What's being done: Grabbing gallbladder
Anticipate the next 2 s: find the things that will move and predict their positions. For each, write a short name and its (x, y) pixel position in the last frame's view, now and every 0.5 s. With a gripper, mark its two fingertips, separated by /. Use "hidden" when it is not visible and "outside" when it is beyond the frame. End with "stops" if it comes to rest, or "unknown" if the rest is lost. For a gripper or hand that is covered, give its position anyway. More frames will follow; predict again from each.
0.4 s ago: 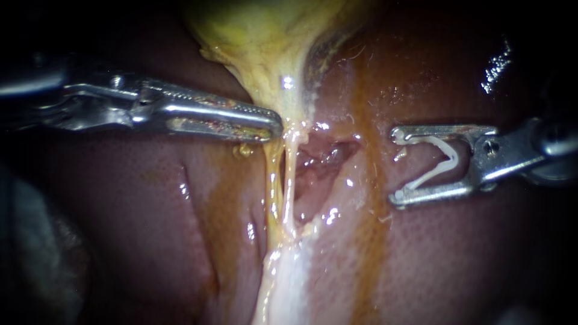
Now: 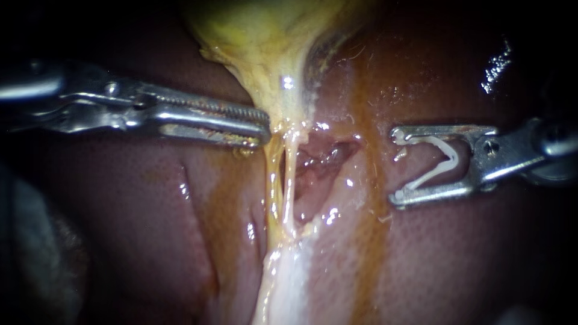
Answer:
left gripper (forceps): (269, 118)/(266, 140) (257, 106)/(256, 171) (263, 119)/(260, 174) (253, 117)/(251, 154) (244, 114)/(241, 133)

